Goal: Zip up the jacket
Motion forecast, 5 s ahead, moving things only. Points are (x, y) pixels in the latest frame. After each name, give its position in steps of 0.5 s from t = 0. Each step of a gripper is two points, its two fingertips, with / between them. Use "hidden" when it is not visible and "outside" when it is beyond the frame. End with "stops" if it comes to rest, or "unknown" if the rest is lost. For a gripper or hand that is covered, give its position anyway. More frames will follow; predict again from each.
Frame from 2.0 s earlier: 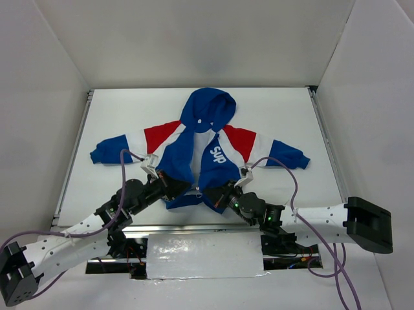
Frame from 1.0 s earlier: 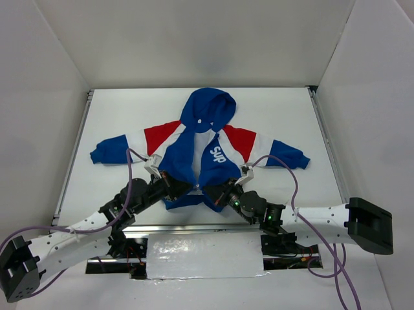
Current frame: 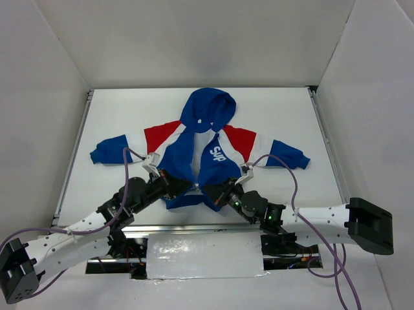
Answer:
robot's left gripper: (191, 181)/(191, 181) (192, 182)/(192, 182) (191, 181)/(191, 181) (191, 181)/(191, 181) (191, 181)/(191, 181) (191, 181)/(191, 181) (193, 182)/(193, 182) (194, 182)/(194, 182) (194, 187)/(194, 187) (194, 190)/(194, 190) (194, 192)/(194, 192)
robot's right gripper: (203, 185)/(203, 185) (204, 185)/(204, 185) (204, 184)/(204, 184) (203, 184)/(203, 184) (204, 184)/(204, 184) (204, 183)/(204, 183) (205, 181)/(205, 181) (203, 181)/(203, 181) (199, 178)/(199, 178) (197, 178)/(197, 178) (201, 183)/(201, 183)

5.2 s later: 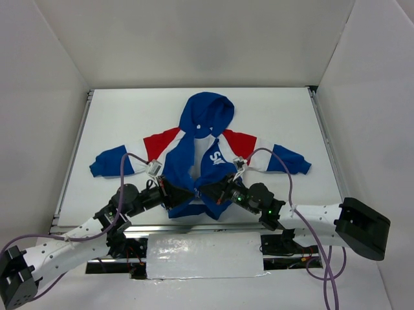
robot's left gripper: (194, 193)/(194, 193) (194, 197)/(194, 197) (194, 200)/(194, 200) (194, 197)/(194, 197) (195, 195)/(195, 195) (195, 193)/(195, 193) (192, 194)/(192, 194) (190, 206)/(190, 206) (192, 209)/(192, 209) stops
robot's right gripper: (199, 187)/(199, 187) (198, 189)/(198, 189) (198, 187)/(198, 187) (199, 183)/(199, 183) (200, 180)/(200, 180) (199, 173)/(199, 173) (196, 174)/(197, 174) (203, 188)/(207, 188) (203, 215)/(209, 211) (198, 223)/(203, 219) (192, 221)/(197, 217)

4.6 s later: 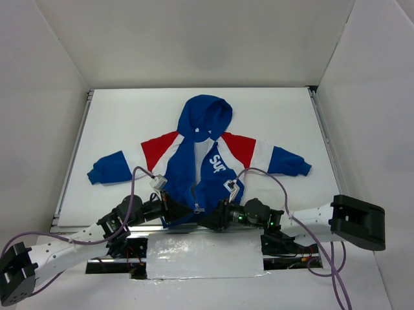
robot's right gripper: (197, 222)/(203, 219) (191, 220)/(196, 216) (192, 215)/(195, 212) (194, 213)/(194, 213) (193, 214)/(193, 214) (193, 206)/(193, 206) (192, 204)/(192, 204) (195, 203)/(195, 203) (196, 208)/(197, 211) (203, 210)/(207, 210) (203, 211)/(207, 208)

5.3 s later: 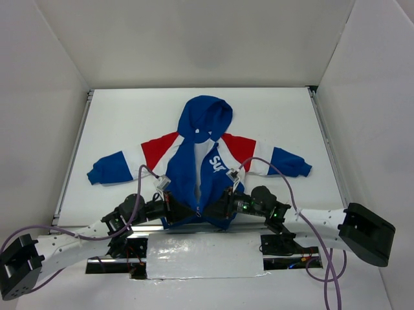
robot's right gripper: (201, 212)/(204, 209) (206, 209)/(208, 207) (204, 211)/(206, 209) (203, 210)/(204, 210) (203, 209)/(203, 209) (202, 209)/(202, 209) (202, 209)/(202, 209) (202, 208)/(202, 208) (203, 208)/(203, 208) (206, 205)/(206, 205) (207, 204)/(208, 199)

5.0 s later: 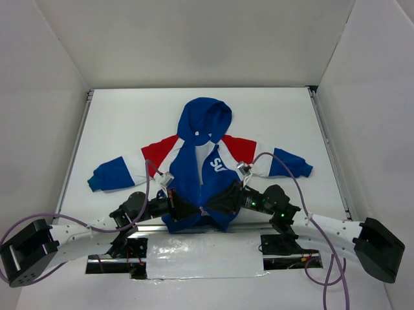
robot's right gripper: (206, 204)/(208, 199) (207, 221)/(207, 216) (203, 221)/(204, 217) (202, 221)/(204, 217) (201, 218)/(204, 215) (200, 218)/(202, 215) (204, 215)/(205, 213) stops

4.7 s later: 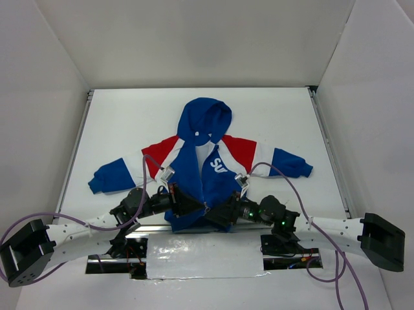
blue, red and white hooded jacket: (201, 168) (201, 168) (201, 168) (201, 168) (201, 168) (201, 168) (201, 168) (202, 168) (204, 165) (202, 158) (199, 158)
robot's left gripper: (204, 204)/(204, 204) (204, 205)/(204, 205) (204, 205)/(204, 205) (204, 205)/(204, 205) (204, 204)/(204, 204) (202, 203)/(202, 203) (203, 206)/(203, 206) (204, 213)/(204, 213) (203, 220)/(203, 220) (198, 218)/(198, 218) (193, 211)/(207, 217)
robot's right gripper: (205, 215)/(207, 211) (205, 214)/(207, 211) (205, 215)/(207, 212) (205, 214)/(206, 213) (205, 212)/(205, 212) (203, 208)/(203, 208) (203, 200)/(203, 200) (202, 190)/(202, 190) (209, 127)/(209, 127) (208, 53)/(208, 53) (206, 72)/(215, 82)

